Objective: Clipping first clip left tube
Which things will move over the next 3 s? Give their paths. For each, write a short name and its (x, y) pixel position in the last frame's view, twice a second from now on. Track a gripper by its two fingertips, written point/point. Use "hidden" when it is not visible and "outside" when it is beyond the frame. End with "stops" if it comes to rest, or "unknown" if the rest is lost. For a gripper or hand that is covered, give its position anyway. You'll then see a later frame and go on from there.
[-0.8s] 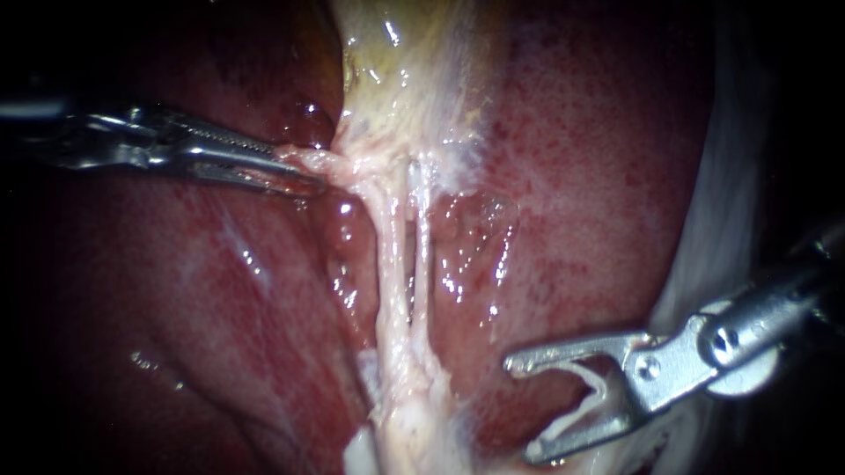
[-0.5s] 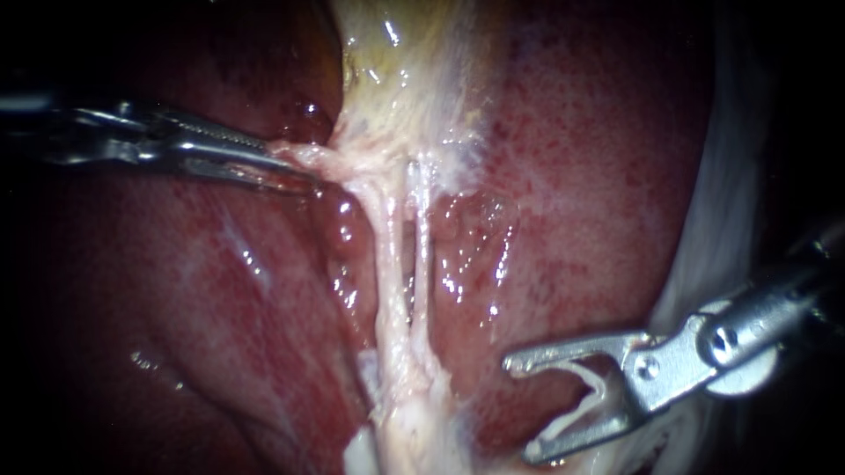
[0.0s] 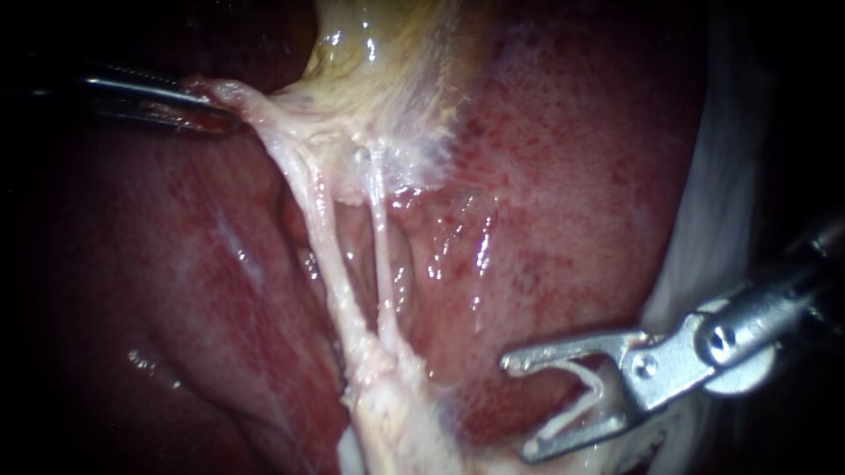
white surgical clip: (572, 400) (476, 364) (426, 340) (399, 345) (377, 358) (360, 366) (343, 375)
left gripper: (247, 110)/(240, 128) (251, 113)/(244, 132) (253, 116)/(246, 134) (254, 118)/(248, 135) stops
right gripper: (504, 362)/(528, 451) (424, 329)/(425, 415) (384, 308)/(372, 388) (364, 312)/(352, 392) (340, 329)/(331, 398) (318, 348)/(312, 396) (296, 366)/(292, 394)

